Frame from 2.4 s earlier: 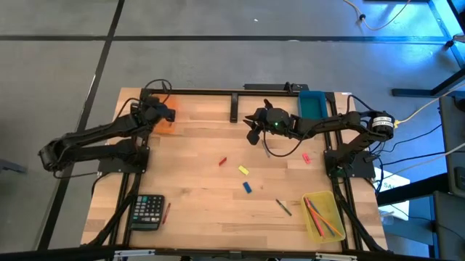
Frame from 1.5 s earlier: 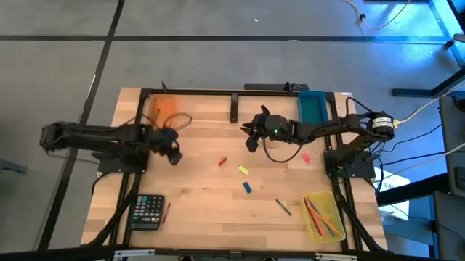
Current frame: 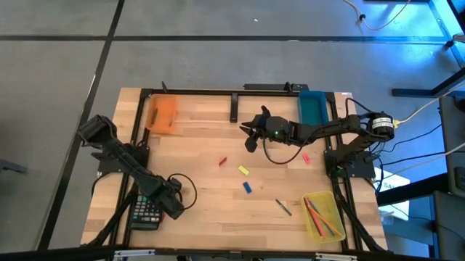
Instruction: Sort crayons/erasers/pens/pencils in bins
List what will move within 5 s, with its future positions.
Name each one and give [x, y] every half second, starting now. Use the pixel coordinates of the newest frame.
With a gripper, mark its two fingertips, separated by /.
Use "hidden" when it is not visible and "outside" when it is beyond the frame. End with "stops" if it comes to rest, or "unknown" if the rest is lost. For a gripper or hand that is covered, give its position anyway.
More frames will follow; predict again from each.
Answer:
long dark red crayon: hidden [182, 183] hidden hidden hidden hidden hidden [166, 107] stops
black calculator: [147, 212] [150, 200] stops
robot's left gripper: [168, 201]/[169, 203] [184, 183]/[185, 184] [186, 143]/[186, 143] [168, 107]/[169, 107] [164, 100]/[166, 101] [181, 90]/[185, 92] [223, 109]/[224, 113] [239, 133]/[239, 138] [250, 147]/[249, 151] [244, 135]/[243, 140] [244, 135]/[242, 139]
robot's right gripper: [240, 127]/[242, 124] [240, 127]/[242, 124] [240, 128]/[242, 125] [243, 122]/[245, 119] [248, 116]/[250, 113] [248, 107]/[250, 104] [251, 103]/[254, 100] [253, 108]/[255, 105] [254, 114]/[256, 112] [256, 110]/[259, 108] [259, 114]/[262, 112]

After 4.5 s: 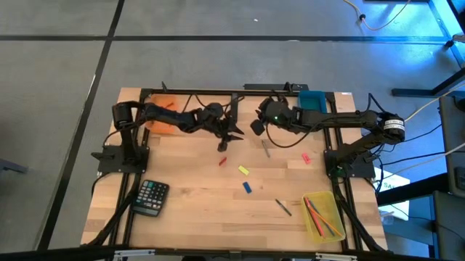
robot's left gripper: [244, 135]/[243, 140] [244, 135]/[242, 139] [244, 145]/[242, 150] [245, 151]/[243, 155] [251, 155]/[249, 159] [253, 164]/[250, 167] [249, 152]/[248, 157] [263, 146]/[261, 152] [274, 151]/[270, 156] [270, 150]/[266, 154] [268, 151]/[264, 155]
robot's right gripper: [256, 110]/[259, 108] [259, 114]/[262, 112] [259, 112]/[262, 110] [255, 120]/[258, 118] [275, 135]/[278, 133] [283, 147]/[286, 145] [283, 142]/[286, 139] [289, 139]/[292, 136] [298, 143]/[300, 140] stops

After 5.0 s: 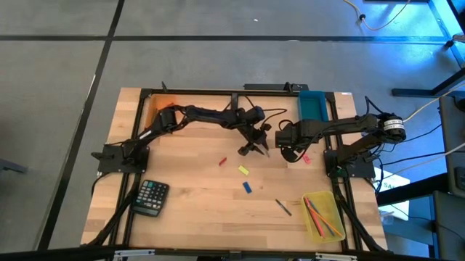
robot's left gripper: [268, 151]/[264, 155] [265, 149]/[261, 153] [262, 150]/[259, 155] [276, 145]/[275, 150] [275, 141]/[275, 146] [269, 125]/[271, 130] [259, 120]/[261, 125] [243, 109]/[245, 114] [244, 110]/[246, 115] [236, 119]/[237, 123] [236, 121]/[237, 126]

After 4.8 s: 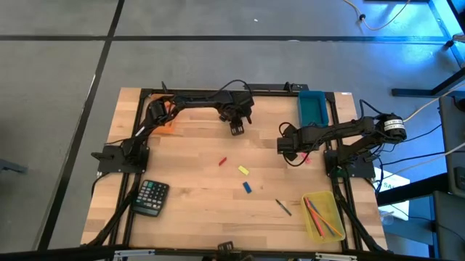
robot's left gripper: [236, 120]/[237, 125] [235, 119]/[236, 124] [238, 119]/[240, 123] [237, 126]/[239, 130] [243, 130]/[243, 134] [252, 117]/[255, 119] [243, 119]/[248, 124] [244, 122]/[248, 126] [236, 126]/[240, 132] stops

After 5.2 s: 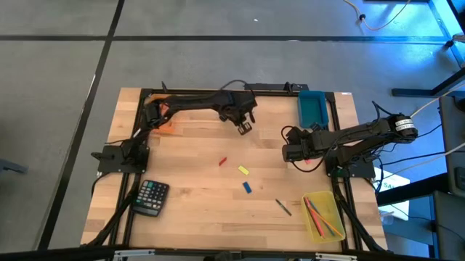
dark green crayon: [283, 207] [283, 207] [283, 207] [283, 207] [283, 207] [283, 207] [283, 207] [283, 206] [283, 202] hidden [259, 152]
robot's left gripper: [240, 121]/[240, 122] [214, 104]/[214, 105] [172, 110]/[173, 110] [163, 111]/[168, 112] [213, 122]/[215, 127] [239, 140]/[238, 146] [247, 112]/[248, 117] [242, 106]/[242, 111] [240, 104]/[241, 109] [242, 108]/[243, 113] [244, 119]/[244, 124]
robot's right gripper: [296, 138]/[299, 135] [296, 136]/[298, 133] [295, 134]/[298, 131] [287, 134]/[290, 132] [266, 154]/[269, 149] [275, 189]/[278, 183] [277, 208]/[280, 202] [281, 205]/[283, 203] [277, 196]/[277, 194] [268, 172]/[269, 170] [257, 154]/[258, 153]

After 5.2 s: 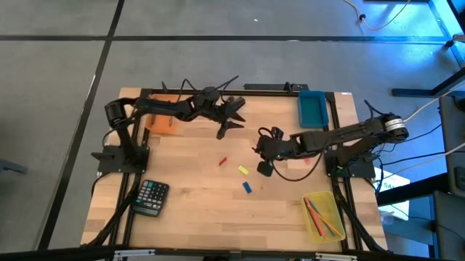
dark green crayon: [259, 152] [252, 138] [247, 133] [246, 133] [250, 128] hidden hidden hidden hidden hidden hidden
robot's left gripper: [245, 122]/[244, 127] [249, 132]/[246, 138] [253, 136]/[250, 143] [252, 137]/[251, 139] [251, 133]/[250, 134] [222, 110]/[222, 111] [183, 103]/[183, 103] [164, 106]/[165, 106] [159, 110]/[163, 112] [176, 107]/[179, 110] [204, 111]/[206, 116]
robot's right gripper: [256, 151]/[256, 150] [250, 136]/[251, 135] [243, 134]/[244, 133] [244, 135]/[244, 133] [247, 131]/[249, 127] [265, 125]/[272, 119] [271, 119]/[278, 112] [269, 128]/[276, 122] [270, 131]/[276, 124] [269, 134]/[275, 127] [266, 134]/[272, 128]

